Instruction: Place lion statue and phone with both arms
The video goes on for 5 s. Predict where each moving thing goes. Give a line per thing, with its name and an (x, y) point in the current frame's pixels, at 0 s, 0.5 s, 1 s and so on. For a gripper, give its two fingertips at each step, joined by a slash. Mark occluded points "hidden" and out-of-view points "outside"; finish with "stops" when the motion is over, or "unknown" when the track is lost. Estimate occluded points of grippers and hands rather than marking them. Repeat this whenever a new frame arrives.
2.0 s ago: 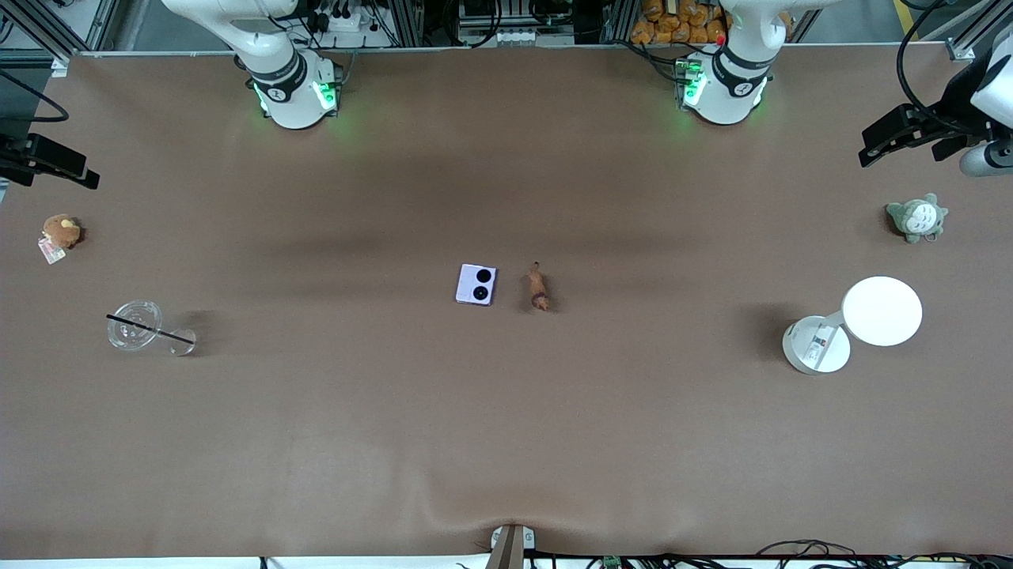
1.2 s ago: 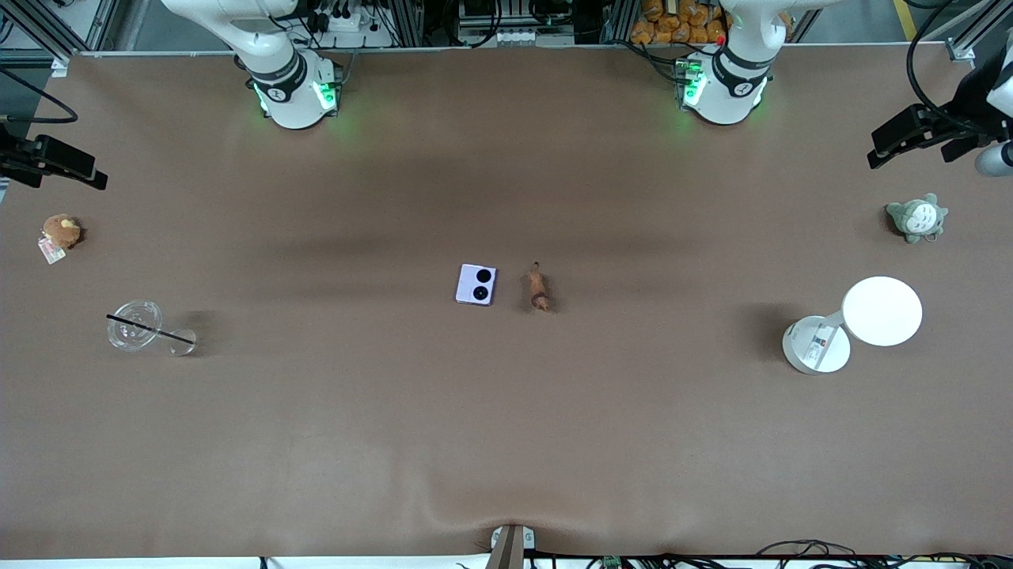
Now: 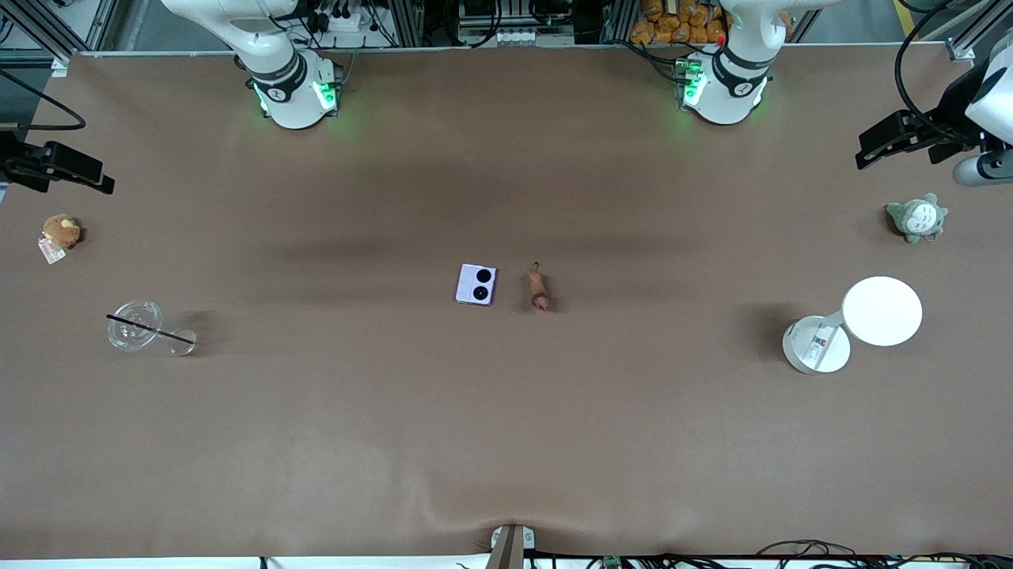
robot's left gripper: (861, 166)/(928, 160) (858, 166)/(924, 160) (852, 166)/(917, 159) (847, 165)/(913, 159) (835, 166)/(901, 160) (795, 178)/(858, 174) (735, 198)/(793, 195) (645, 255)/(696, 248) (580, 276)/(626, 265) (537, 293)/(579, 282) (516, 295)/(556, 286)
robot's right gripper: (50, 186)/(111, 187) (51, 186)/(111, 187) (51, 185)/(111, 187) (49, 185)/(110, 187) (49, 185)/(110, 187) (49, 185)/(110, 187) (48, 185)/(109, 187) (48, 185)/(109, 187) (48, 185)/(109, 187) (49, 185)/(109, 187) (73, 188)/(134, 187)

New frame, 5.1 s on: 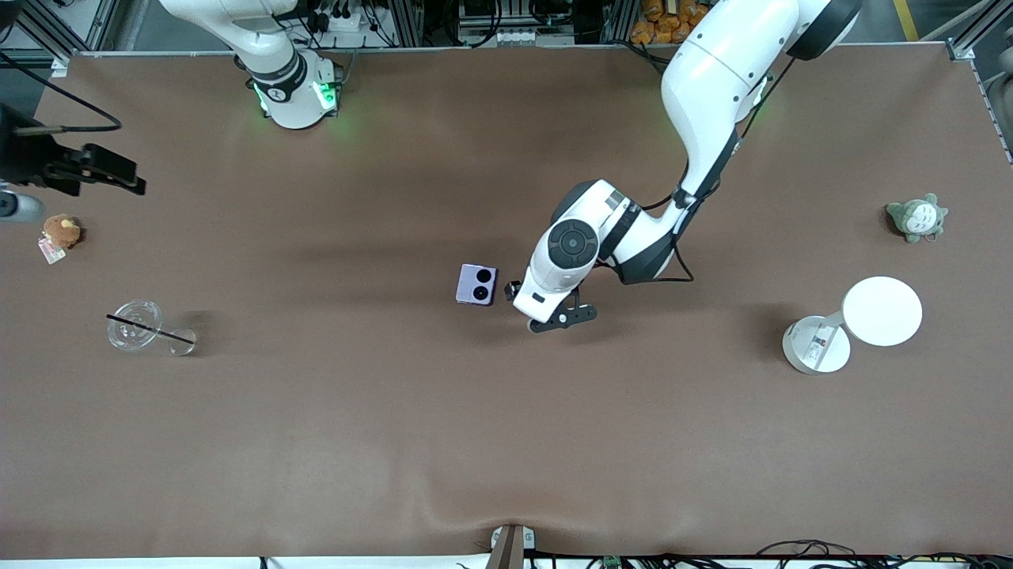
robot's left gripper: (518, 296)/(557, 287) (538, 301)/(553, 297) (597, 338)/(613, 335) (664, 352)/(681, 352) (717, 353)/(735, 356) (748, 354)/(765, 359) (758, 354)/(775, 360) (752, 349)/(771, 356) (736, 342)/(783, 354) (760, 323)/(816, 336) (797, 258)/(864, 269)
robot's right gripper: (82, 190)/(142, 189) (192, 233)/(246, 245) (345, 269)/(393, 286) (393, 272)/(441, 283) (442, 282)/(486, 288) (441, 286)/(482, 294) (449, 284)/(488, 291) stops

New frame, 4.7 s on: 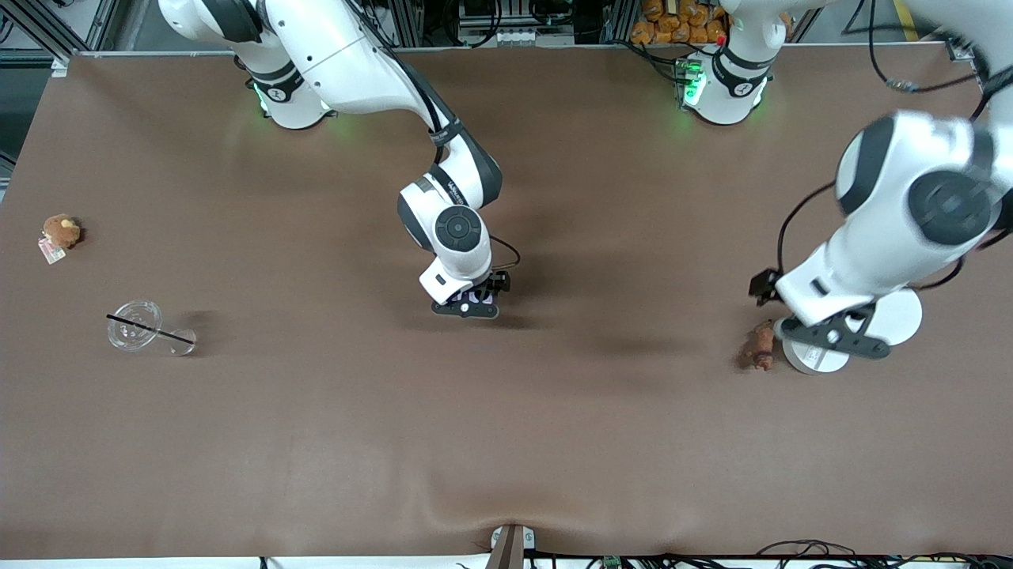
lavender flip phone: (476, 284) (476, 284) (417, 308) (284, 334) (242, 340) stops
robot's left gripper: (762, 302)/(821, 315) (821, 248)/(892, 256) (859, 211)/(938, 214) (870, 179)/(945, 180) (864, 153)/(938, 148) (873, 156)/(945, 150) (872, 162)/(944, 155) (870, 163)/(940, 157) (872, 166)/(943, 159) (876, 166)/(947, 159) (884, 167)/(955, 159)
robot's right gripper: (454, 288)/(493, 290) (458, 287)/(492, 289) (416, 301)/(453, 307) (249, 341)/(288, 342) (211, 342)/(248, 343) (212, 345)/(248, 345) (214, 342)/(254, 342) (196, 364)/(240, 363) (104, 346)/(160, 345) (23, 229)/(88, 228) (56, 177)/(119, 180)

